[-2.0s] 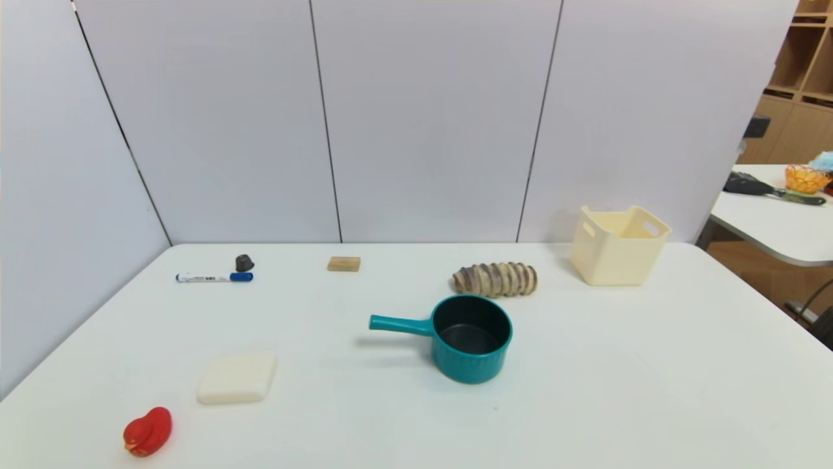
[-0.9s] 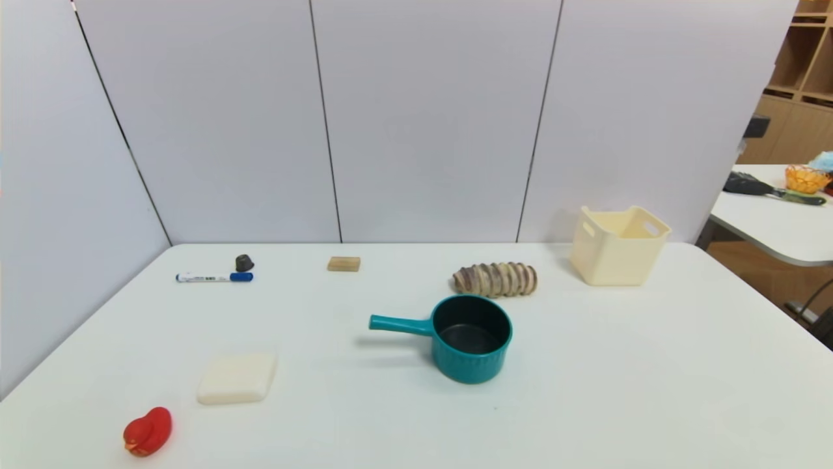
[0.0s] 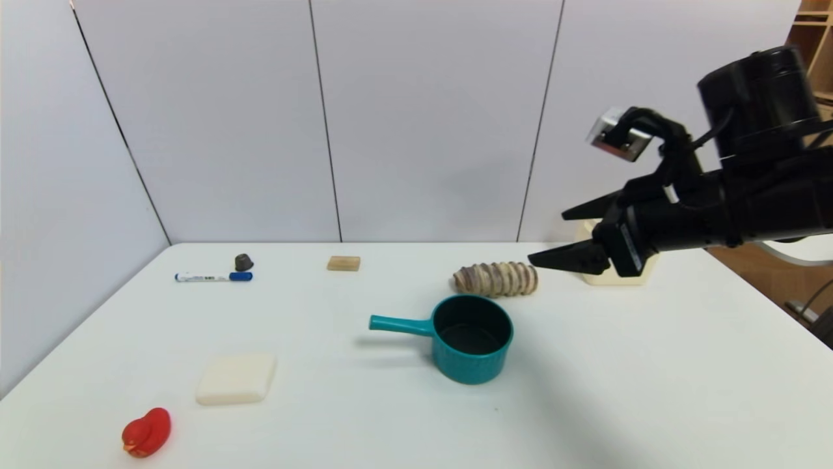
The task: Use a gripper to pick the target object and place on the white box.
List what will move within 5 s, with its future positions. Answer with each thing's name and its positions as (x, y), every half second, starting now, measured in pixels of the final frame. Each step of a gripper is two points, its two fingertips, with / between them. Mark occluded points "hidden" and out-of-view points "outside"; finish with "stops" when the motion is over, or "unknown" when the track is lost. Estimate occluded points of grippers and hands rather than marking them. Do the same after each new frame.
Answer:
teal saucepan: (462, 337) (462, 337) (462, 337) (462, 337) (462, 337) (462, 337) (462, 337) (462, 337) (462, 337) (474, 326) (488, 298)
robot's right gripper: (536, 256)/(570, 214) (506, 310)/(509, 248) (523, 361)/(503, 283) (514, 403)/(488, 321) (505, 410)/(481, 333) (501, 410)/(479, 337) (499, 397)/(479, 327) (488, 391)/(470, 322) (484, 375)/(474, 337) (484, 362)/(483, 358) (496, 344)/(495, 340)

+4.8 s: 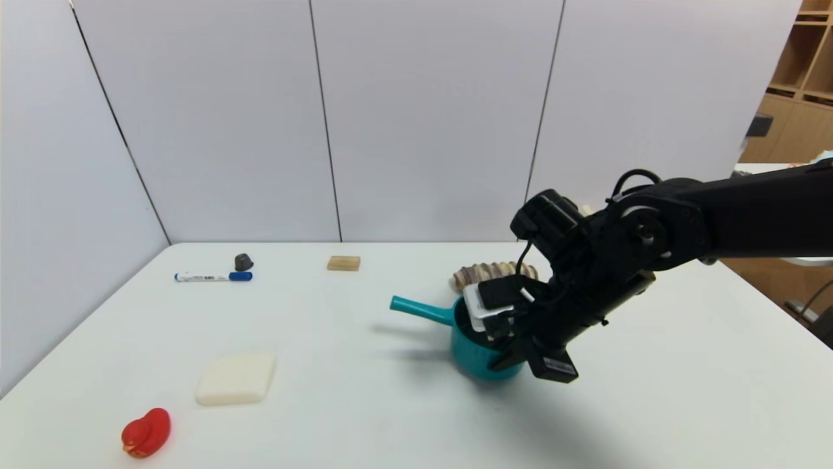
teal saucepan: (480, 334) (500, 244) (555, 197) (606, 154) (628, 140) (641, 151) (636, 171) (631, 185) (629, 188) (628, 195) (628, 202)
robot's right gripper: (492, 363)/(491, 359) (500, 274)/(500, 271) (556, 177)/(558, 175) (589, 167)/(591, 166) (622, 145)/(625, 144) (629, 164)/(632, 163) (622, 190)/(624, 189) (620, 197)/(623, 196) (618, 200)/(620, 198) (603, 209)/(632, 196) (604, 199)/(649, 180)

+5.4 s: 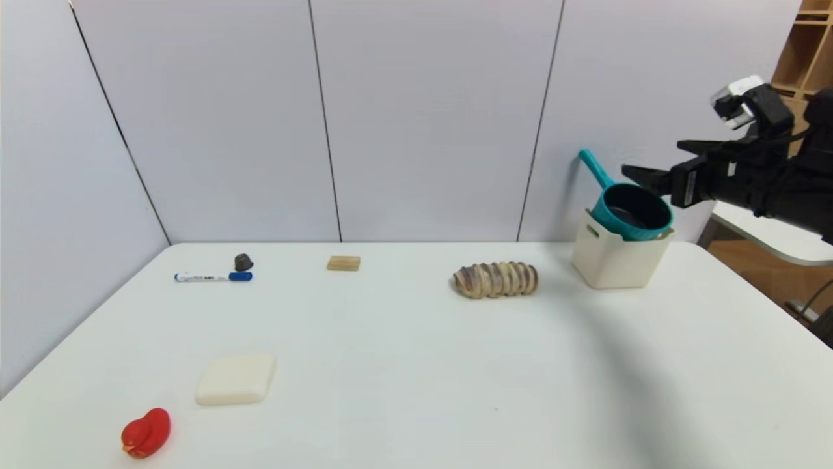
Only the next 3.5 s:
robot's right gripper: (632, 169)/(689, 146) (741, 146)/(813, 131) outside outside stops

